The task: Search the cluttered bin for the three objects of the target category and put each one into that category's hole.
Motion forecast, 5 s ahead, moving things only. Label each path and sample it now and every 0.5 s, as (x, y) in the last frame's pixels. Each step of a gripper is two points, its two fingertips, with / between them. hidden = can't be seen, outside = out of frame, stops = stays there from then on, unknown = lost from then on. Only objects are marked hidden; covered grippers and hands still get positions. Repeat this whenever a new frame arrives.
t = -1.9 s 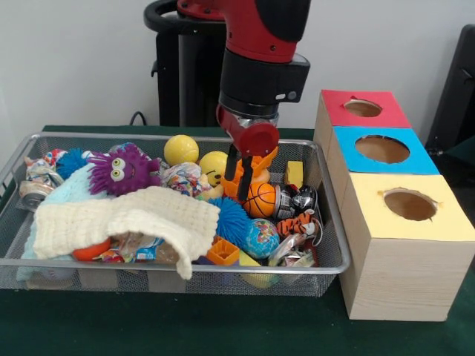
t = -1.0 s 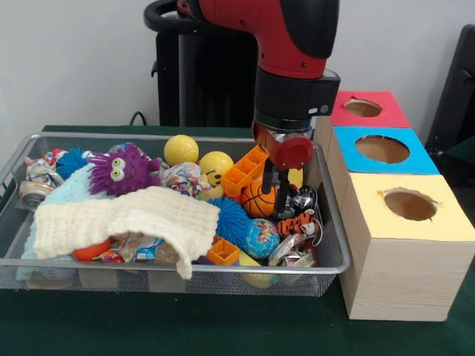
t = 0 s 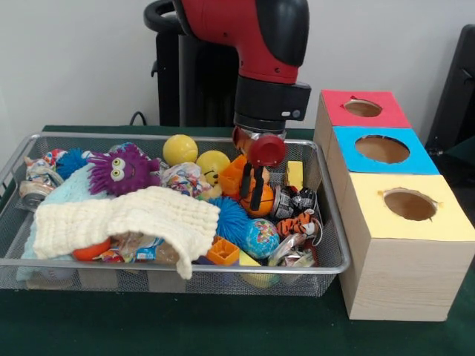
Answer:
long orange building block: (241, 174) (221, 164) (221, 166) (220, 166) (219, 165) (217, 165) (217, 164) (217, 162) (217, 161) (217, 159) (211, 155)
yellow tennis ball: (180, 151) (148, 136) (147, 136) (147, 136) (146, 135) (145, 135) (145, 135) (144, 135) (145, 136) stops
yellow smiley ball: (213, 168) (168, 151) (165, 152) (164, 152) (163, 152) (162, 153) (161, 153) (160, 152) (161, 153) (165, 156) (163, 157)
small orange basketball: (258, 200) (261, 202) (262, 205) (262, 208) (261, 209) (260, 209) (260, 208) stops
gripper: (254, 203)/(245, 193) (242, 205)/(234, 197) (242, 210)/(234, 202) (237, 209)/(229, 203) (233, 205)/(225, 200) (229, 204)/(221, 198) (227, 203)/(218, 196) (223, 199)/(214, 191) (222, 196)/(213, 188) (217, 190)/(208, 181) (208, 185)/(197, 176)

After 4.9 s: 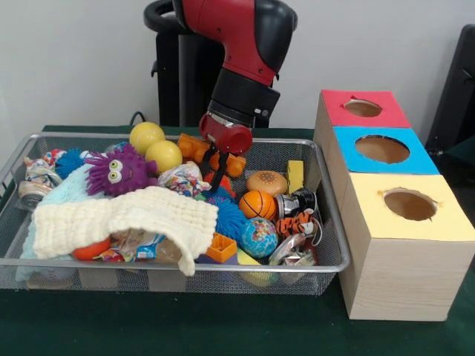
yellow smiley ball: (163, 157) (162, 157) (159, 157) (159, 159) (157, 161) (151, 163) (152, 164) (156, 166) (157, 166) (157, 166) (164, 169)
gripper: (209, 185)/(199, 177) (208, 184)/(197, 175) (206, 177)/(193, 169) (208, 178)/(191, 171) (207, 183)/(186, 177) (205, 185)/(183, 180) (205, 179)/(181, 179) (235, 179)/(217, 187) (259, 147)/(238, 153) (204, 173)/(184, 179) (219, 198)/(207, 206)

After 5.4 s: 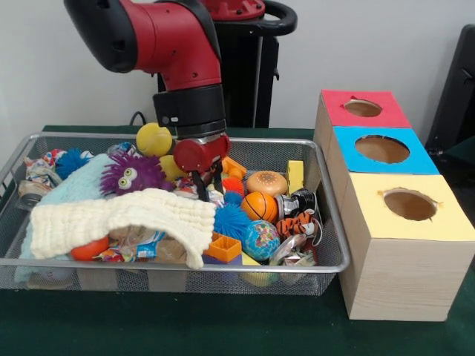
yellow tennis ball: (154, 139) (154, 139) (154, 139) (154, 139) (154, 139) (154, 139) (154, 139) (154, 139) (158, 141) (165, 144) (165, 144)
colorful crumpled plastic wrapper: (195, 192) (187, 183) (192, 180) (204, 185) stops
gripper: (222, 202)/(213, 210) (207, 186)/(193, 194) (203, 161)/(187, 170) (219, 160)/(205, 169) (227, 171)/(215, 181) (235, 186)/(224, 196) (255, 180)/(246, 191) (295, 176)/(290, 187) (325, 198)/(321, 210) (324, 224)/(317, 237) (323, 224)/(317, 237)

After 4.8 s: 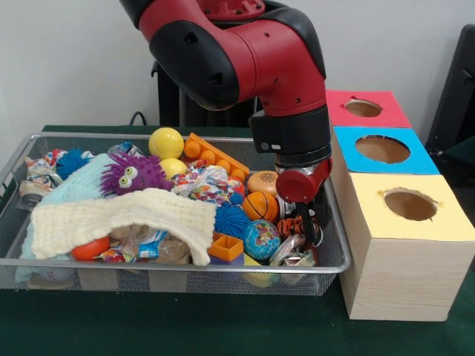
small plush tiger: (298, 227) (298, 227) (298, 227) (298, 227) (298, 227) (297, 226) (297, 226) (295, 224) (293, 221) (292, 217) (293, 215)
gripper: (323, 224)/(316, 237) (323, 224)/(316, 237) (322, 224)/(315, 237) (323, 218)/(315, 231) (322, 213)/(312, 226) (325, 215)/(316, 228) (323, 213)/(313, 227) (317, 213)/(307, 227) (311, 213)/(301, 227) (309, 214)/(301, 228) (306, 221)/(304, 225)

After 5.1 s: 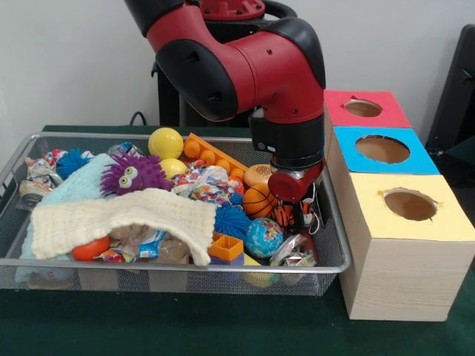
small plush tiger: (293, 214) (293, 214) (275, 210) (252, 197) (224, 183) (210, 155) (199, 125) (199, 119) (190, 108) (163, 77) (172, 76)
colorful crumpled plastic wrapper: (207, 185) (207, 185) (206, 184) (202, 183) (189, 178) (180, 168) (183, 166) (205, 182) stops
gripper: (307, 220)/(304, 225) (306, 220)/(304, 225) (288, 218)/(284, 222) (264, 206)/(261, 210) (235, 192)/(231, 196) (226, 162)/(221, 165) (209, 133)/(203, 136) (211, 128)/(205, 130) (201, 117)/(194, 118) (173, 88)/(165, 87) (182, 86)/(175, 86)

